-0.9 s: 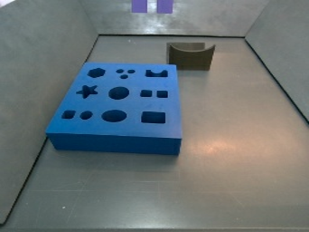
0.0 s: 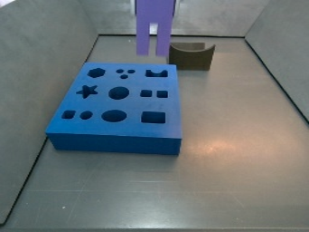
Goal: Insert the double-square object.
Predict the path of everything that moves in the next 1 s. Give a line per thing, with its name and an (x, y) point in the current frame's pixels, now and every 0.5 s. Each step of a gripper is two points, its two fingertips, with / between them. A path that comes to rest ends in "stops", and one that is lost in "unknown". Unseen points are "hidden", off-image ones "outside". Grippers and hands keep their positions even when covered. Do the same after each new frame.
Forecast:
purple double-square peg: (154, 23) (154, 48) (155, 70)
robot gripper: (134, 15)/(175, 17) (136, 48)/(174, 50) (138, 69)/(171, 71)

